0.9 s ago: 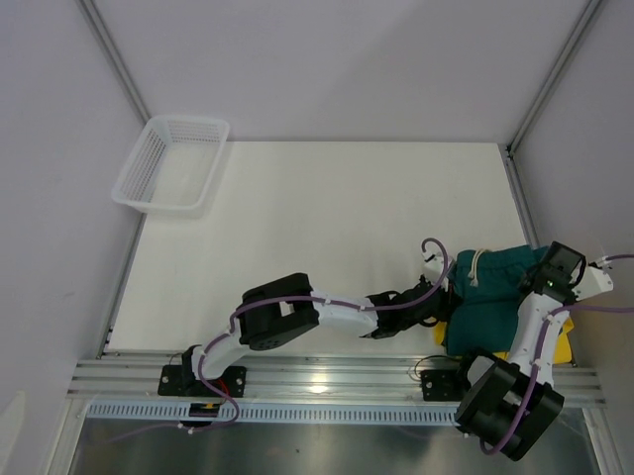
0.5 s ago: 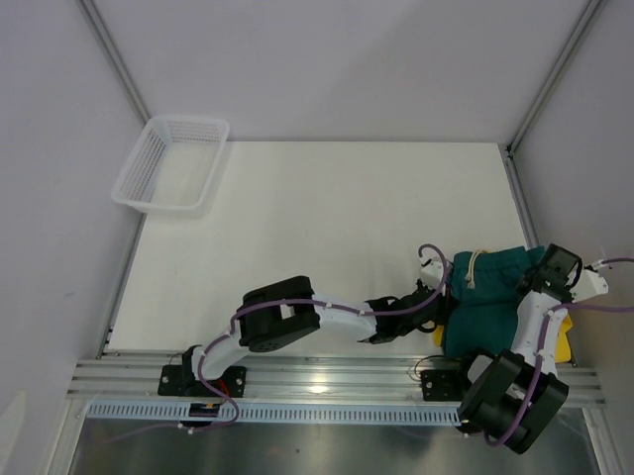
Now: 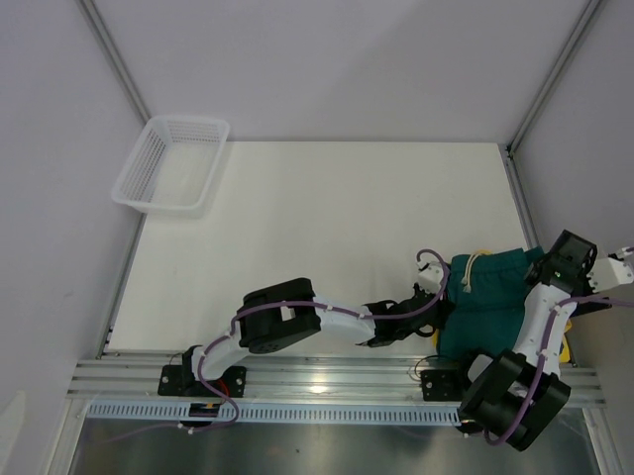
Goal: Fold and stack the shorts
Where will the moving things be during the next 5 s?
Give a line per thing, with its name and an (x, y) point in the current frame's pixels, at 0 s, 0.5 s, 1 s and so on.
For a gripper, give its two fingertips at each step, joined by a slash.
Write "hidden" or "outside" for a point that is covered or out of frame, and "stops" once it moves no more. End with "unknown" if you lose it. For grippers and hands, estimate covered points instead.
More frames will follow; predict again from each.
robot's left gripper: (453, 305)/(455, 306) (437, 292)/(468, 306) (432, 269)/(463, 281) (421, 273)/(452, 285) (418, 267)/(447, 274) (415, 294)/(439, 293) (425, 294)/(444, 290) (437, 285)/(446, 283) (439, 267)/(442, 267) (403, 252)/(433, 256) (327, 229)/(361, 228)
robot's right gripper: (561, 275)/(574, 308) (543, 241)/(560, 272) (508, 250)/(517, 277) (509, 266)/(507, 290) (511, 234)/(522, 255) (484, 231)/(497, 252) (480, 233)/(495, 254) (482, 233)/(496, 253) (480, 235)/(495, 256) (478, 231)/(493, 250) (428, 222)/(451, 233)

